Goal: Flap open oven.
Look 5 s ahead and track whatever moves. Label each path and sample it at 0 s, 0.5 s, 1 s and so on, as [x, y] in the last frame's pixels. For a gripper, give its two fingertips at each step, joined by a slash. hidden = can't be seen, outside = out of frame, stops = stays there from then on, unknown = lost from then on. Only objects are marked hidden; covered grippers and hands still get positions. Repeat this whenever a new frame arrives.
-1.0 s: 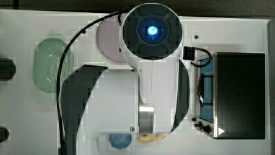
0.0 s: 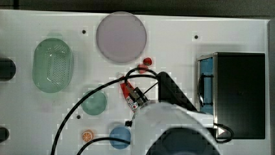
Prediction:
blue oven door with black handle: [206, 89] [206, 89] [206, 89] [206, 89] [206, 89] [206, 89] [206, 89] hidden hidden hidden [182, 88]
gripper: [155, 117]/[143, 101] [159, 112]/[153, 103] [185, 110]/[178, 104] [211, 101]/[202, 98] [221, 97]/[214, 95] [218, 97]/[211, 96] [213, 96]/[206, 96] [209, 94]/[201, 93] [193, 90]/[186, 90] [176, 89]/[170, 90] [167, 94]/[162, 95]

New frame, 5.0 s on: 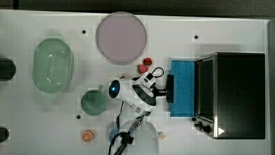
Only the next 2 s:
gripper: [167, 94]/[162, 94] [162, 92]/[157, 91] [150, 79]/[144, 75] [150, 86]/[145, 80] [159, 100]/[153, 92]

